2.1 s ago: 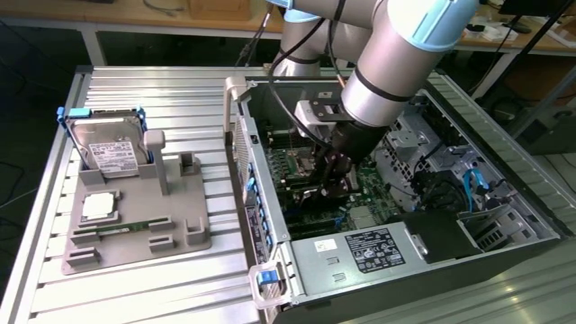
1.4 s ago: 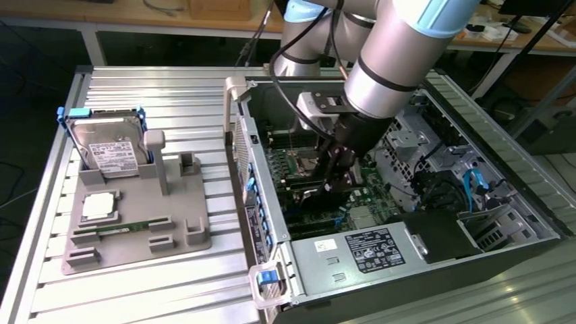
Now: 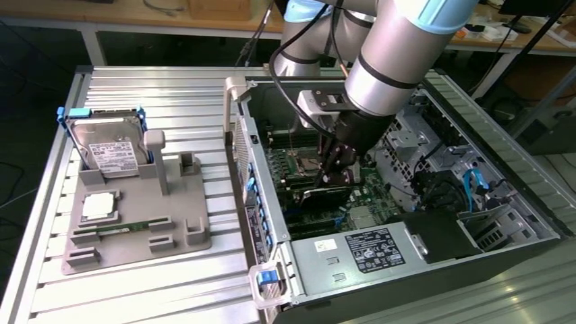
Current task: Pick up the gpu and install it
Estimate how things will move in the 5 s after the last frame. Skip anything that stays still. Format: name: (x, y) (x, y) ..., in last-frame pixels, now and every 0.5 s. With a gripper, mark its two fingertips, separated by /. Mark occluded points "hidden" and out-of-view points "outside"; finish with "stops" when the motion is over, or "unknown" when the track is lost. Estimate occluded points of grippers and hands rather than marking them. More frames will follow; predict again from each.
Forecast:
gripper: (322, 180)/(322, 180) (322, 180)/(322, 180) (322, 180)/(322, 180) (316, 181)/(316, 181) (312, 182)/(312, 182) (308, 182)/(308, 182) (308, 179)/(308, 179) (310, 176)/(310, 176) (309, 175)/(309, 176) (305, 175)/(305, 175) (300, 175)/(300, 175)

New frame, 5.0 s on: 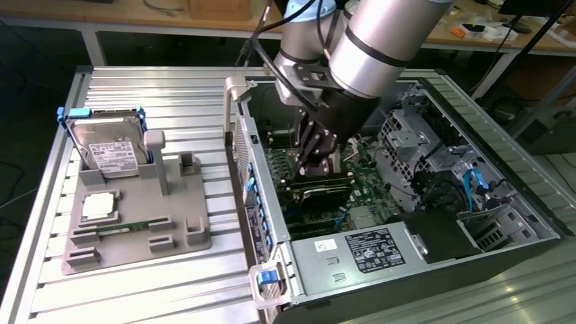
gripper: (300, 175)/(300, 175) (289, 176)/(290, 176) (287, 175)/(288, 176) (284, 175)/(284, 175) (276, 176)/(276, 176) stops

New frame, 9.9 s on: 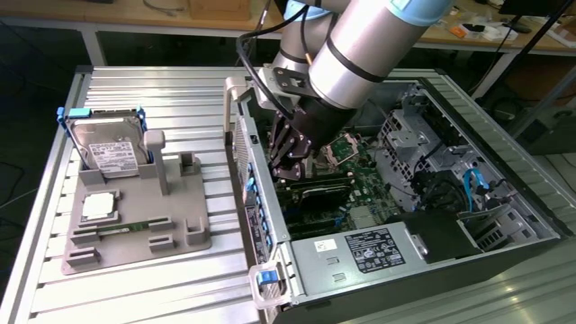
gripper: (270, 178)/(270, 179) (270, 178)/(270, 179) (270, 178)/(270, 179) (270, 178)/(270, 179) (271, 178)/(271, 178) (274, 178)/(274, 178) (278, 177)/(278, 178) (281, 177)/(282, 177) (287, 176)/(287, 177) (291, 176)/(291, 176) (293, 176)/(294, 176)

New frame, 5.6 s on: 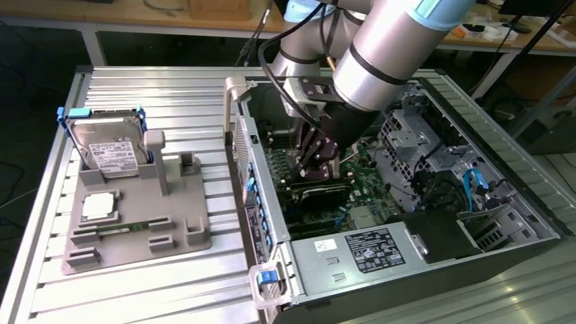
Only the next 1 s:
gripper: (298, 175)/(298, 176) (301, 170)/(301, 171) (312, 168)/(312, 168)

